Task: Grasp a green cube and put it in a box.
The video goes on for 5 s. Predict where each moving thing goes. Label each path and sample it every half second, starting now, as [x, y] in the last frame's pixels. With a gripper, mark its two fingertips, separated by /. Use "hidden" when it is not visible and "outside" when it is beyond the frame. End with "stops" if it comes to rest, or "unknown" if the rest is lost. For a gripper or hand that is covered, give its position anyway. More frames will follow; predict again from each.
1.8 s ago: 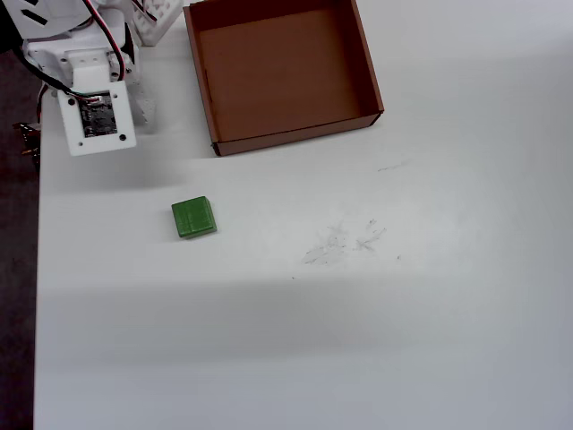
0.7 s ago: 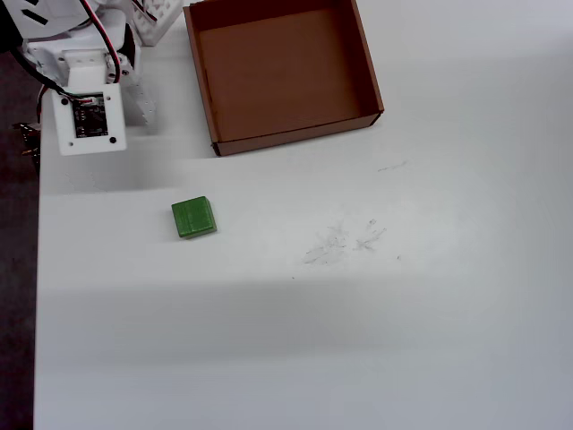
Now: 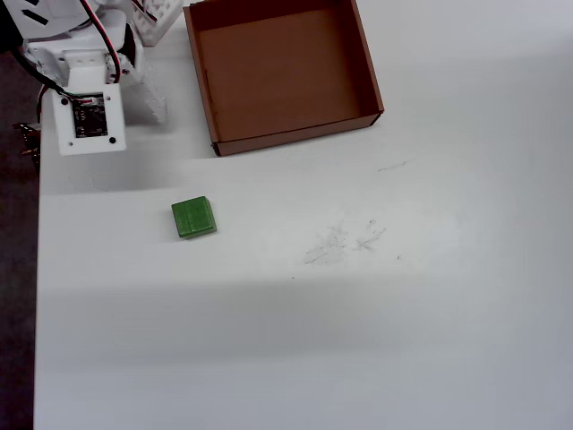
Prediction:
white robot gripper: [164, 123]/[105, 126] [182, 116]/[105, 126] [184, 126]/[108, 139] [187, 136]/[111, 152] [198, 156]/[122, 175] [220, 191]/[145, 211] [230, 212]/[166, 228] [223, 212]/[172, 224] [212, 215]/[173, 224] [216, 190]/[181, 201] [231, 146]/[193, 160]

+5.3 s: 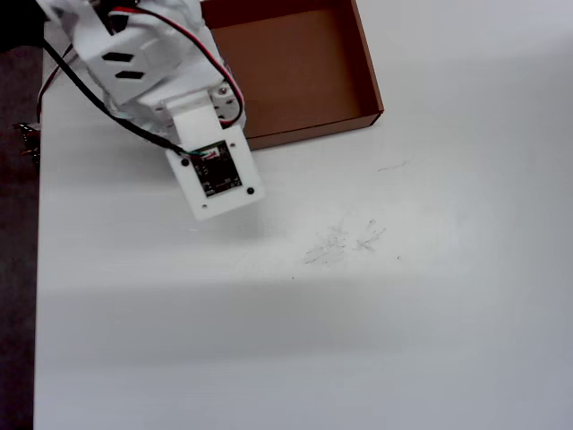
white robot gripper: [239, 119]/[201, 136] [248, 103]/[213, 121] [257, 86]/[225, 105] [263, 75]/[230, 96] [263, 73]/[224, 97] [243, 132]/[176, 150] [151, 144]/[118, 149] [151, 133]/[121, 139] [150, 122]/[123, 129] stops

